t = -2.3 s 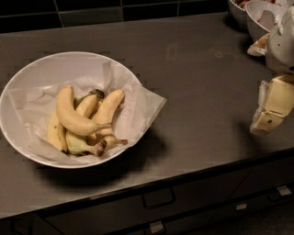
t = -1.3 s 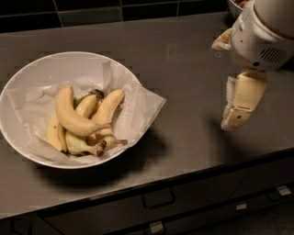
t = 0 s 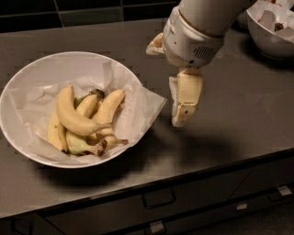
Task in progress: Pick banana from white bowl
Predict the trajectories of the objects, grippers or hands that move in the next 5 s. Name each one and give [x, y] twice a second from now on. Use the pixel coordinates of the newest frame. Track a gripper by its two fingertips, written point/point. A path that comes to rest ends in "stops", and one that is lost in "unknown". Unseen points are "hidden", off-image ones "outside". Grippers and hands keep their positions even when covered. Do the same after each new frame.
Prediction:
robot gripper: [176, 126]/[147, 51] [156, 126]/[120, 55] [147, 125]/[108, 55] [128, 127]/[92, 59] [110, 129]/[76, 63] [102, 134]/[70, 67] [98, 139]/[70, 72] [94, 140]/[73, 75] [85, 140]/[73, 75] [86, 140]/[74, 76] [85, 143]/[77, 78]

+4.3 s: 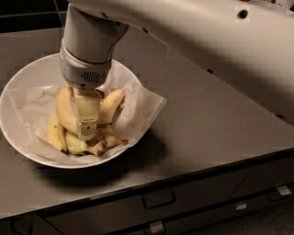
robot gripper: [86, 140]/[73, 75] [85, 142]/[76, 77] [83, 143]/[78, 77] [80, 142]/[80, 77] [77, 142]/[81, 76] [71, 144]/[84, 77] [66, 144]/[88, 78] [59, 142]/[91, 78] [48, 140]/[88, 76] [49, 140]/[92, 77] [46, 140]/[96, 78]

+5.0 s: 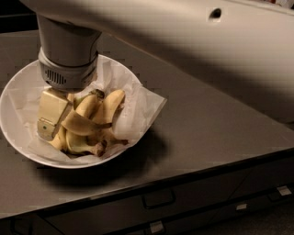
yellow banana: [75, 117] [75, 117] [75, 117] [75, 117] [75, 117] [75, 117] [75, 117] [75, 116] [76, 114] [78, 110] [80, 106]
robot gripper: [46, 140]/[96, 78] [42, 138]/[99, 80] [43, 137]/[99, 82] [46, 136]/[97, 85] [51, 135]/[96, 89] [55, 134]/[94, 93] [58, 134]/[93, 97] [61, 133]/[92, 100] [63, 129]/[89, 102] [69, 125]/[88, 101] [74, 121]/[86, 100]

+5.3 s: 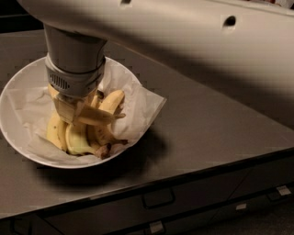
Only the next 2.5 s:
yellow banana: [79, 108] [81, 102] [85, 99] [90, 96] [98, 91] [105, 85]
robot gripper: [73, 124]/[85, 103] [78, 121]/[88, 101] [83, 119]/[92, 98] [87, 116]/[97, 96] [95, 112]/[105, 91] [103, 108]/[113, 87]

